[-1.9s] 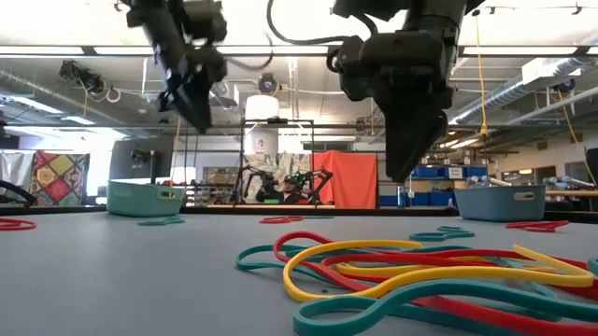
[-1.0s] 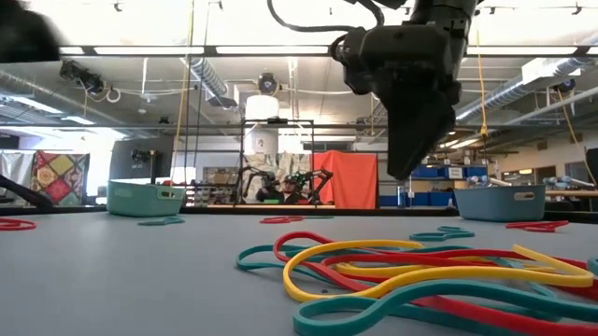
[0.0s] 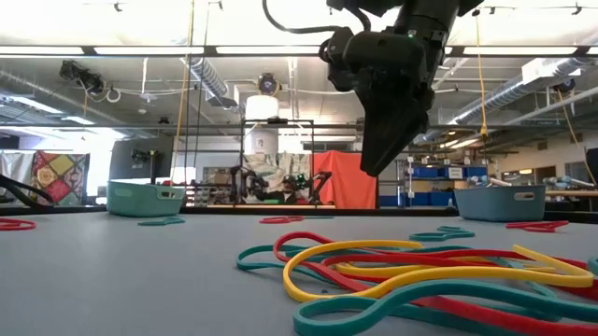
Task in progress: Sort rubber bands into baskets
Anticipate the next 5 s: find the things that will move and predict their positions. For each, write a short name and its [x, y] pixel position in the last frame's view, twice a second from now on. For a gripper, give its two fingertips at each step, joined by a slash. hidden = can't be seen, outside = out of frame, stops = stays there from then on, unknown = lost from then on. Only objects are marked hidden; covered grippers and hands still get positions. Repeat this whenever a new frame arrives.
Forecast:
yellow rubber band: hidden hidden hidden [64, 133] [109, 140] [151, 152] [151, 171] hidden hidden hidden hidden
robot's left gripper: outside outside outside [84, 81]/[84, 81] [123, 104]/[123, 104] [157, 124]/[157, 124] [145, 164]/[145, 164] [151, 167]/[158, 168] [182, 144]/[189, 141] [207, 127]/[211, 121] [211, 119]/[215, 112]
robot's right gripper: [365, 170]/[372, 175] [365, 171]/[371, 175] [353, 169]/[361, 174] [353, 167]/[360, 174] [351, 167]/[359, 174] [354, 164]/[363, 172] [364, 164]/[373, 172] [367, 162]/[379, 172] [413, 151]/[416, 163] [464, 228]/[444, 226] [426, 234]/[402, 229]

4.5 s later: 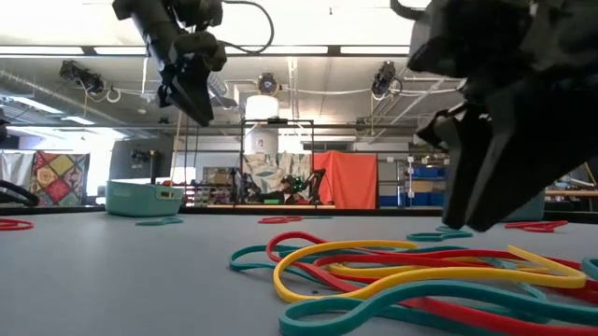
yellow rubber band: [424, 271] [423, 270] [422, 270] [413, 247] [373, 141] [355, 89] [353, 87] [334, 91] [262, 112] [208, 132] [164, 158]
robot's left gripper: [207, 127]/[211, 121] [211, 119]/[215, 112] [214, 117]/[220, 111] [217, 114]/[223, 106] [275, 50]/[279, 36] [317, 51]/[318, 29] [344, 58]/[343, 34] [336, 49]/[336, 48] [257, 70]/[257, 70] [213, 96]/[213, 96] [164, 146]/[164, 146]
robot's right gripper: [464, 228]/[444, 226] [426, 234]/[402, 229] [436, 260]/[409, 254] [411, 223]/[410, 223] [350, 82]/[350, 82] [344, 39]/[344, 39] [345, 36]/[345, 36] [344, 38]/[344, 40] [329, 106]/[337, 115] [309, 108]/[318, 121] [329, 125]/[339, 138]

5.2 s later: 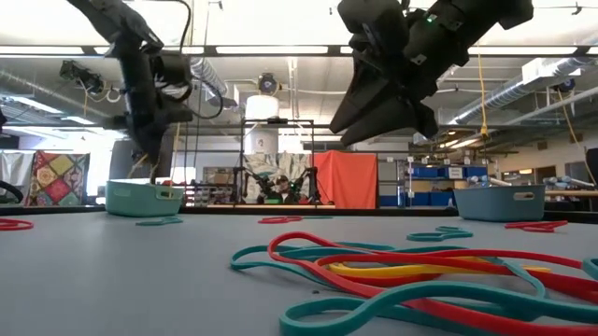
yellow rubber band: [429, 267] [429, 267] [429, 267] [429, 267] [429, 267] [429, 267] [427, 255] [302, 105] [314, 75] [289, 86] [243, 129]
teal rubber band: [316, 266] [316, 266] [316, 266] [316, 266] [316, 266] [316, 266] [320, 260] [258, 208] [209, 241] stops
robot's left gripper: [154, 163]/[154, 163] [143, 171]/[150, 171] [196, 111]/[203, 102] [215, 50]/[217, 35] [218, 83]/[218, 68] [204, 86]/[202, 69] [203, 86]/[202, 69] [264, 49]/[262, 30] [308, 42]/[307, 22] [313, 48]/[313, 46] [256, 95]/[256, 94]
robot's right gripper: [332, 131]/[343, 143] [332, 132]/[344, 145] [329, 124]/[339, 139] [329, 126]/[342, 143] [330, 173]/[336, 188] [306, 249]/[305, 249] [328, 239]/[327, 239] [300, 48]/[300, 48] [308, 23]/[308, 23] [307, 25]/[308, 26] [306, 25]/[314, 38]

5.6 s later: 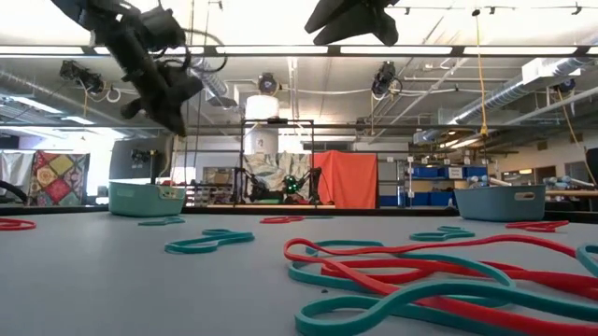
yellow rubber band: [163, 163] [147, 172] hidden hidden hidden hidden hidden hidden hidden hidden hidden
teal rubber band: [443, 233] [443, 233] [443, 233] [443, 233] [443, 233] [442, 230] [431, 208] [429, 178] [459, 174] [482, 170] hidden
robot's left gripper: [184, 137]/[184, 137] [150, 160]/[155, 161] [158, 168]/[172, 166] [216, 131]/[226, 121] [242, 100]/[250, 84] [242, 98]/[250, 79] [252, 97]/[259, 81] [257, 108]/[265, 92] [258, 130]/[269, 114] [267, 129]/[279, 112] [279, 150]/[291, 135]
robot's right gripper: [309, 30]/[317, 43] [311, 28]/[319, 42] [350, 77]/[359, 85] [432, 189]/[439, 188] [456, 231]/[461, 229] [452, 235]/[453, 235] [400, 162]/[400, 162] [444, 128]/[444, 128] [470, 118]/[470, 118] [495, 138]/[495, 137] [486, 144]/[486, 144]

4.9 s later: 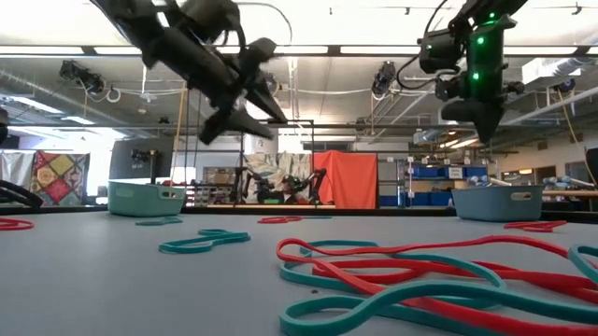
teal rubber band: [312, 217] [312, 217] [312, 217] [312, 217] [312, 217] [308, 217] [304, 202] [318, 151] [331, 134] [343, 116] [384, 123]
robot's left gripper: [275, 139]/[287, 124] [297, 163]/[308, 149] [301, 181]/[311, 176] [289, 216]/[298, 214] [292, 221]/[300, 220] [286, 224]/[287, 224] [294, 198]/[294, 198] [331, 117]/[331, 117] [339, 98]/[339, 98] [352, 88]/[352, 88] [353, 87]/[353, 86]
robot's right gripper: [485, 142]/[486, 142] [480, 152]/[486, 151] [460, 149]/[476, 149] [445, 145]/[462, 147] [453, 146]/[469, 148] [450, 145]/[467, 147] [438, 140]/[455, 142] [414, 134]/[427, 137] [367, 91]/[375, 96] [360, 81]/[365, 88] [368, 91]/[369, 92]

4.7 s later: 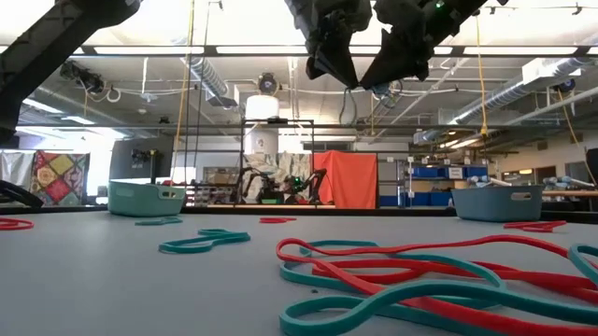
teal rubber band: [349, 109] [407, 133] [466, 157] hidden hidden hidden hidden hidden hidden hidden hidden
teal rubber band: [161, 221] [161, 221] [161, 221] [161, 221] [161, 221] [161, 221] [161, 221] [161, 221] [161, 221] [203, 194] [291, 129]
robot's left gripper: [353, 86]/[353, 86] [344, 94]/[347, 90] [336, 100]/[341, 93] [331, 102]/[336, 96] [299, 109]/[301, 103] [291, 91]/[293, 83] [257, 113]/[263, 105] [182, 204]/[194, 205] [168, 230]/[180, 230] [206, 214]/[206, 214] [328, 88]/[328, 88]
robot's right gripper: [362, 84]/[364, 87] [385, 108]/[385, 108] [466, 137]/[466, 137] [502, 168]/[506, 167] [477, 171]/[490, 167] [441, 150]/[451, 150] [440, 142]/[449, 143] [427, 138]/[437, 141] [426, 138]/[437, 142] [419, 135]/[431, 141] [371, 81]/[375, 101]

